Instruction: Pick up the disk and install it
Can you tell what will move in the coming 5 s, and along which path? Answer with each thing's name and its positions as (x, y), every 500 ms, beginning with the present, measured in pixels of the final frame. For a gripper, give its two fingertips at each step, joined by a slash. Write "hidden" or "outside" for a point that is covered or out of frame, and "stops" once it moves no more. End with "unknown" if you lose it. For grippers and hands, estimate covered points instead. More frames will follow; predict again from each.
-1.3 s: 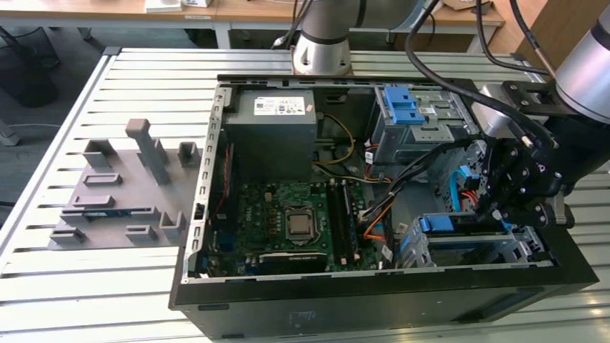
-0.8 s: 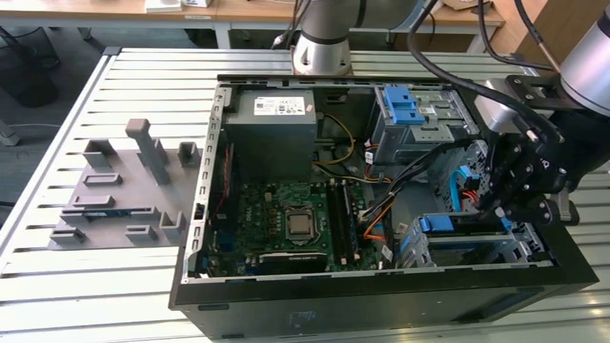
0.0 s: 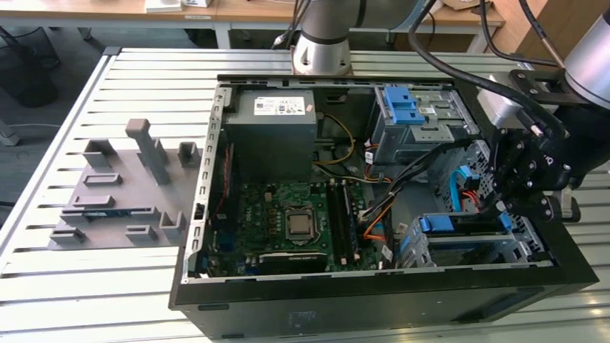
gripper: (490, 210)/(492, 213) (491, 211)/(491, 211) (491, 211)/(492, 211) (491, 211)/(492, 211) (492, 211)/(492, 211) (492, 211)/(492, 211) (494, 210)/(494, 210) (496, 207)/(496, 207) (495, 207)/(495, 207) (486, 207)/(486, 208) (479, 207)/(479, 208)

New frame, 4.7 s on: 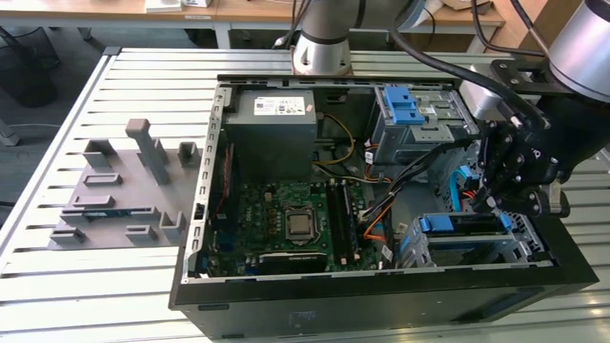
gripper: (483, 207)/(483, 208) (478, 207)/(478, 208) (481, 204)/(481, 204) (480, 202)/(480, 203) (476, 202)/(476, 203) (476, 201)/(476, 201) (479, 197)/(479, 198) (481, 193)/(481, 194) (480, 191)/(480, 191) (479, 188)/(479, 188) (478, 185)/(478, 186)

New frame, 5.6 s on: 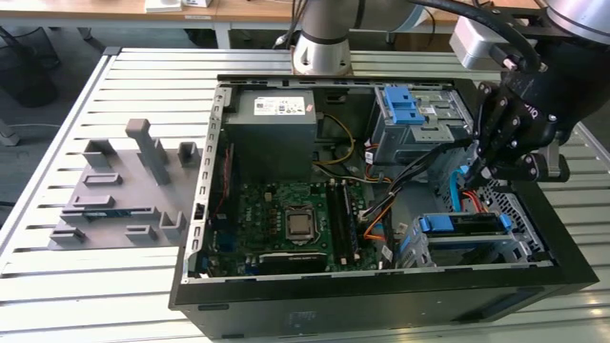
gripper: (476, 181)/(476, 182) (473, 178)/(474, 178) (472, 175)/(472, 175) (472, 175)/(472, 176) (469, 173)/(472, 178) (468, 173)/(471, 179) (467, 172)/(471, 182) (466, 176)/(471, 186) (466, 180)/(470, 190) stops

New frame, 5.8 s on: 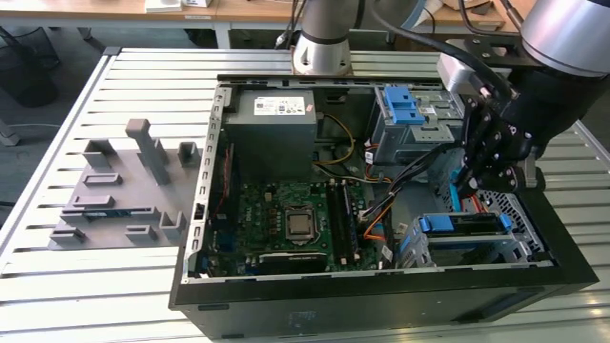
gripper: (464, 187)/(466, 191) (464, 193)/(465, 197) (464, 194)/(465, 198) (462, 193)/(464, 197) (463, 197)/(464, 201) (464, 202)/(465, 207) (464, 204)/(466, 208) (465, 207)/(466, 211) stops

